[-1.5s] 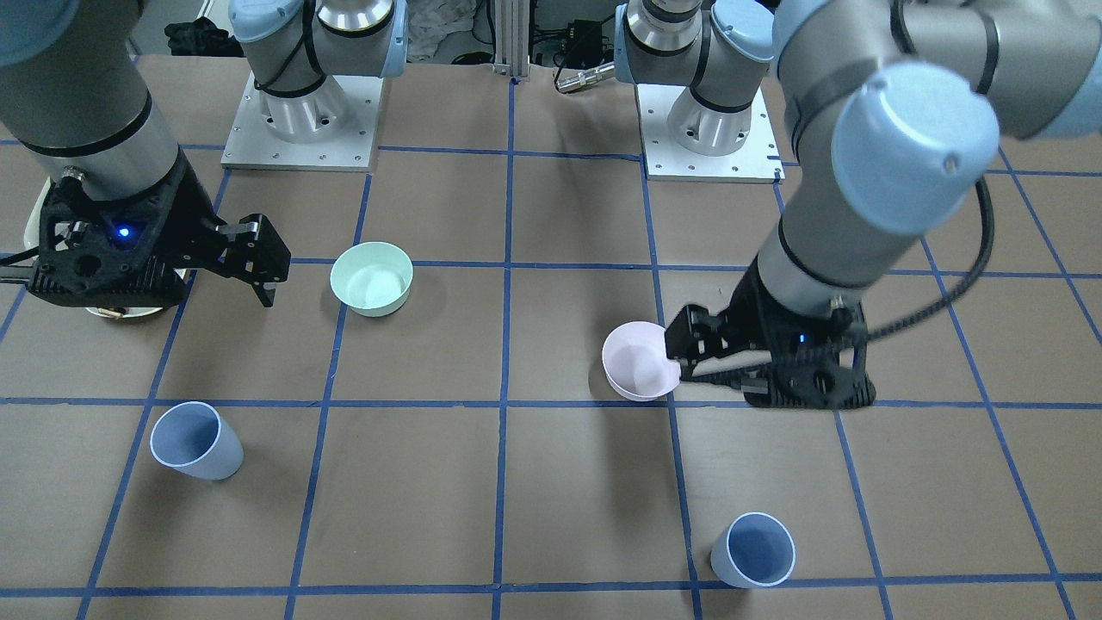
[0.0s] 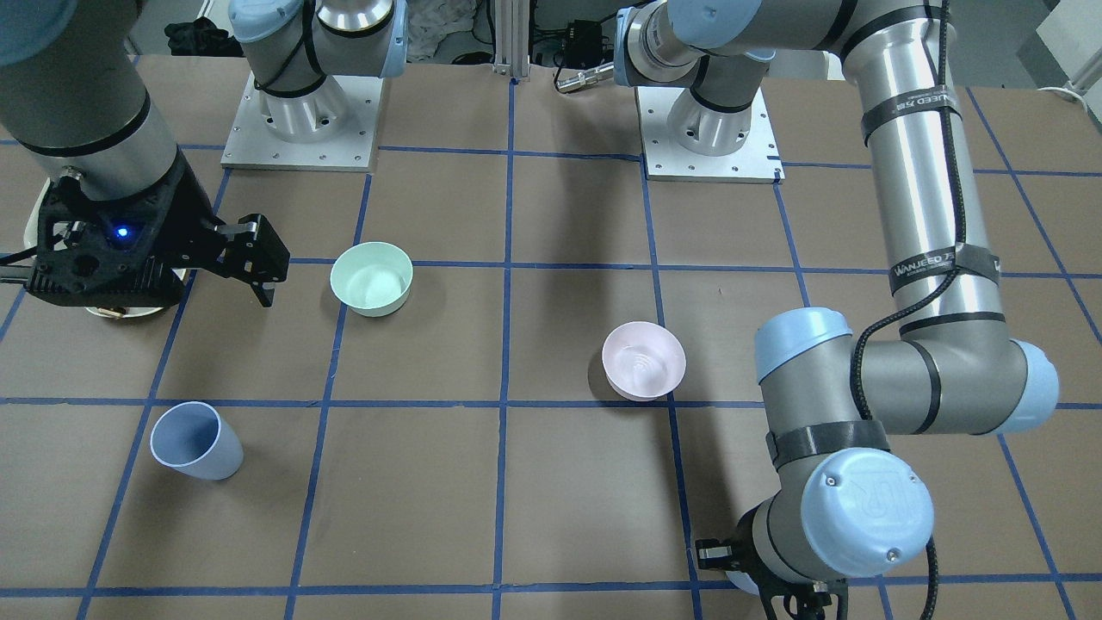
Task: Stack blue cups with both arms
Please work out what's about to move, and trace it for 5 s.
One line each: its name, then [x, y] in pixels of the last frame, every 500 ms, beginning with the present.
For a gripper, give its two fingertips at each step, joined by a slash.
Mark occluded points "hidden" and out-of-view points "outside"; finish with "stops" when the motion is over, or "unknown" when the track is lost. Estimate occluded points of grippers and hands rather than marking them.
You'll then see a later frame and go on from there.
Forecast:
blue cup: [196, 441] [196, 441] [196, 441] [196, 441] [196, 441] [197, 441] [241, 436] [284, 432] [339, 427] [425, 422] [484, 422]
blue cup: [752, 551] hidden hidden hidden hidden [489, 455] stops
robot's left gripper: [736, 561]/[732, 561] [648, 549]/[644, 550] [522, 503]/[519, 504] [473, 466]/[470, 466] [498, 451]/[459, 459] [558, 411]/[481, 423] [704, 362]/[619, 361] [748, 314]/[661, 311] [752, 272]/[671, 271] stops
robot's right gripper: [267, 300]/[170, 300] [239, 300]/[138, 297] [164, 338]/[71, 328] [167, 419]/[82, 413] [181, 438]/[105, 432] [195, 428]/[140, 424] [166, 438]/[163, 438] [171, 436]/[167, 436] [326, 407]/[322, 407] [440, 396]/[437, 396] [453, 404]/[450, 403]

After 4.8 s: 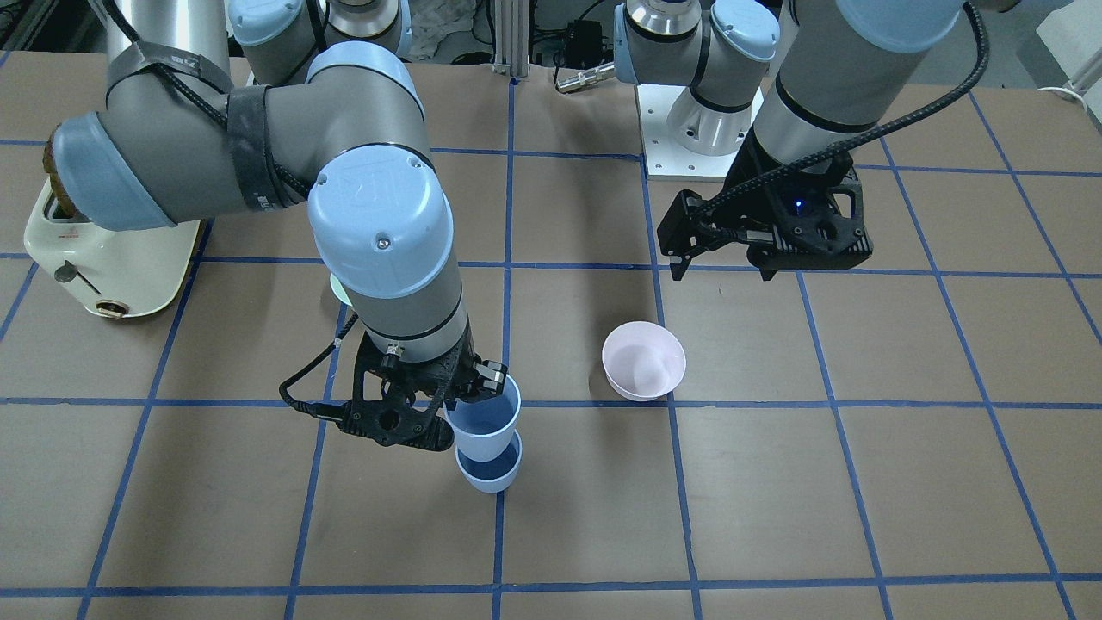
blue cup: [484, 419] [485, 431] [486, 443] stops
robot's right gripper: [451, 400]/[447, 399] [456, 415]/[453, 415] [456, 419]/[453, 418] [465, 427]/[446, 424] [417, 441]/[358, 432] [302, 331]/[210, 327] [290, 267]/[198, 264] stops

